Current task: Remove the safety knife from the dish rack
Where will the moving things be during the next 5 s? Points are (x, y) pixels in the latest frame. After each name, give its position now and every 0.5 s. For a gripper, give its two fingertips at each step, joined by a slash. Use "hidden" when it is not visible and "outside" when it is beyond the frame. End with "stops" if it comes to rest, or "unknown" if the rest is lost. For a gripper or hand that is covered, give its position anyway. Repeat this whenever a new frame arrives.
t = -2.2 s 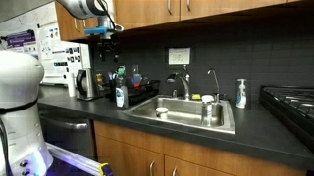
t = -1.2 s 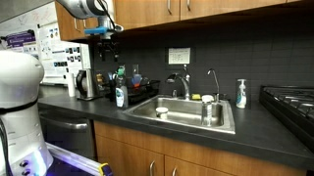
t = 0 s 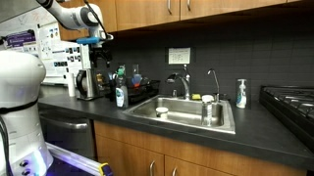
gripper: (108, 69)/(96, 69) (108, 69)/(96, 70) (113, 69)/(102, 69) (118, 68)/(108, 68) (118, 68)/(108, 67) (116, 71)/(108, 69) (120, 72)/(113, 70) (120, 74)/(113, 72) (121, 75)/(114, 72) (121, 76)/(115, 73) (121, 77)/(116, 75)

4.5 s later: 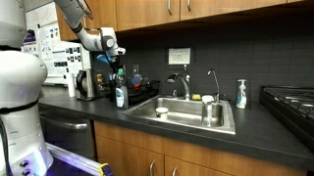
black and silver safety knife: (115, 79) (115, 79) (115, 79) (115, 79) (115, 78) (115, 76) (113, 73) (112, 68) (111, 64) (107, 65) (103, 68)
gripper: (122, 76)/(115, 73) (121, 78)/(116, 75) (119, 77)/(116, 76) (119, 77)/(116, 75) (118, 74)/(116, 73) (117, 72)/(114, 71) (115, 69)/(112, 68) (113, 64)/(110, 63) (113, 59)/(110, 58) (108, 59)/(105, 58) (103, 63)/(100, 61)

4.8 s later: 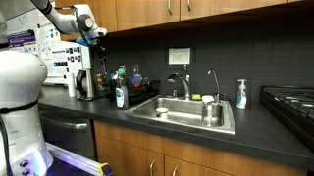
black and silver safety knife: (104, 66) (102, 71) (100, 76) stops
gripper: (105, 61)/(102, 60) (101, 64)/(98, 63) (99, 68)/(96, 67) (98, 69)/(90, 66) (100, 71)/(88, 70) (100, 71)/(87, 70) (98, 72)/(85, 72) (99, 74)/(86, 74) (102, 75)/(89, 76) (106, 74)/(94, 76) (104, 74)/(93, 75)

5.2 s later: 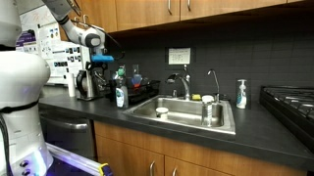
black and silver safety knife: (100, 77) (99, 78) (100, 82) (102, 92) (104, 98) stops
gripper: (102, 75)/(91, 75) (101, 76)/(89, 77) (100, 78)/(93, 78) (99, 77)/(96, 77) (97, 77)/(96, 77) (98, 79)/(90, 79) (97, 80)/(84, 79) (96, 82)/(83, 81) (97, 84)/(85, 84) (96, 86)/(85, 85) (98, 90)/(88, 89)

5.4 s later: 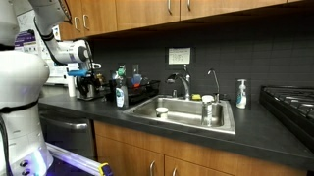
black and silver safety knife: (105, 99) (105, 99) (105, 99) (105, 99) (105, 99) (106, 99) (106, 99) (104, 99) (101, 98) (97, 99) (91, 100)
gripper: (98, 93)/(88, 93) (98, 97)/(89, 96) (101, 99)/(92, 98) (104, 100)/(95, 99) (106, 100)/(98, 99) (107, 101)/(99, 100) (106, 101)/(102, 101) (104, 101)/(101, 100) (97, 101)/(94, 100) (90, 102)/(88, 102) (84, 103)/(81, 102)

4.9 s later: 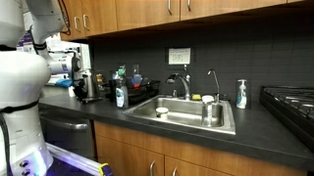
black and silver safety knife: (92, 100) (87, 101) (83, 102) stops
gripper: (84, 103)/(82, 102) (78, 103)/(75, 102) (72, 104)/(70, 103) (73, 102)/(68, 101) (73, 98)/(66, 96) (71, 94)/(63, 92) (68, 92)/(60, 90) (69, 87)/(60, 85) (72, 84)/(63, 82) stops

